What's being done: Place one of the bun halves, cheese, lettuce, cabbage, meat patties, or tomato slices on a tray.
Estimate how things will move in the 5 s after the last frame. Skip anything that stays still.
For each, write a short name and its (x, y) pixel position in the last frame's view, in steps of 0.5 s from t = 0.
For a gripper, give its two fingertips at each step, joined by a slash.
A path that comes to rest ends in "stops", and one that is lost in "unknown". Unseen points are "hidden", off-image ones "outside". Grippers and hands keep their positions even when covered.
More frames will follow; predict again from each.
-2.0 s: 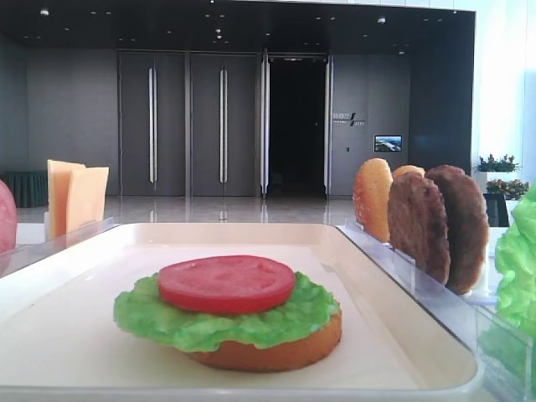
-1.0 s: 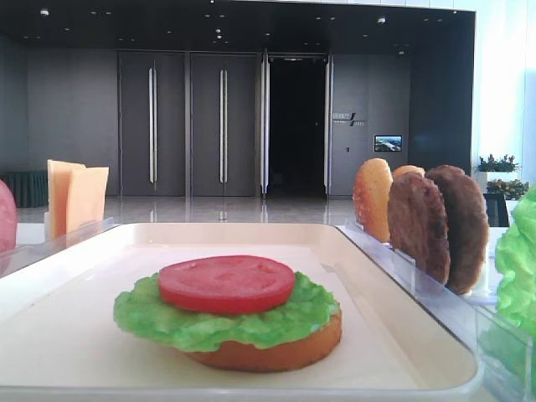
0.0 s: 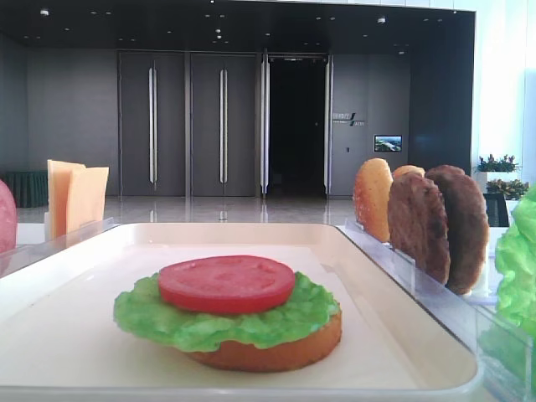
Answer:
robot's right gripper: outside outside outside outside (443, 55)/(515, 59) (365, 105)/(438, 111) (340, 129)/(412, 136) (346, 131)/(419, 137) (348, 167)/(421, 170) (350, 204)/(422, 204) (380, 218)/(423, 214)

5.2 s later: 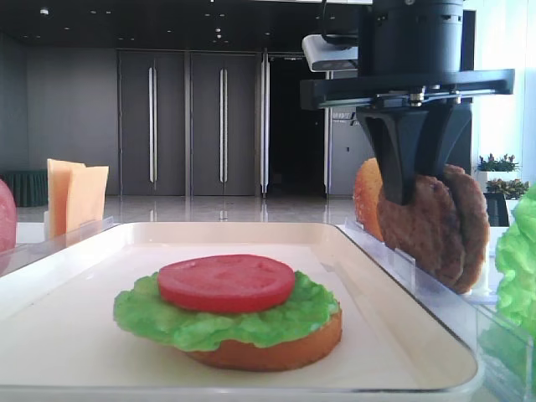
brown meat patty: (420, 230) (400, 187) (378, 140) (355, 87) (397, 36) (503, 27) (464, 47) (348, 36) (326, 63) (300, 111) (236, 166)
robot's right gripper: (398, 215)/(417, 212) (395, 213)/(409, 211) (363, 102)/(378, 102) (361, 74)/(376, 75) (371, 8)/(390, 11) outside outside outside (349, 44)/(361, 62) (298, 72)/(312, 90) (248, 142)/(261, 160)

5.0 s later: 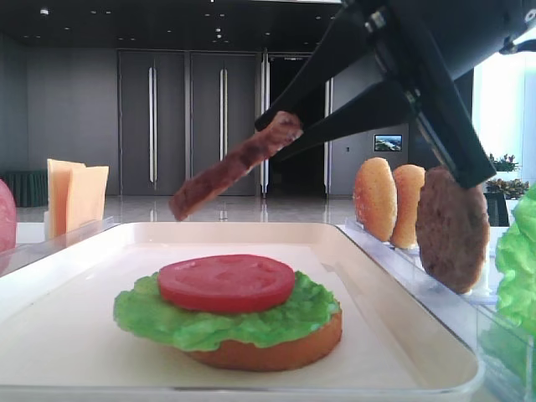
brown meat patty: (236, 166) (219, 172) (201, 183) (202, 207) (213, 222) (220, 229) (227, 236) (235, 245) (242, 254) (245, 265) (248, 272)
robot's right gripper: (248, 142)/(261, 160) (229, 146)/(242, 164) (220, 149)/(233, 168) (211, 173)/(224, 192) (224, 191)/(238, 208) (231, 199)/(245, 215) (234, 202)/(247, 218) (219, 185)/(262, 235) (204, 170)/(273, 251) (216, 195)/(292, 272) (221, 192)/(299, 260)

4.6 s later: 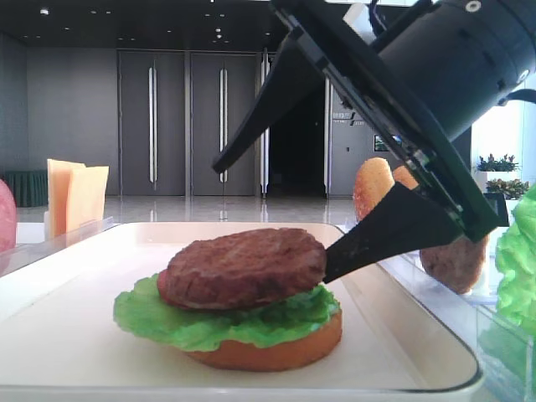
robot's right gripper: (217, 197)/(294, 274) (228, 191)/(307, 253) (262, 140)/(336, 182) (372, 65)/(436, 68) (470, 69)/(534, 65) outside outside outside stops

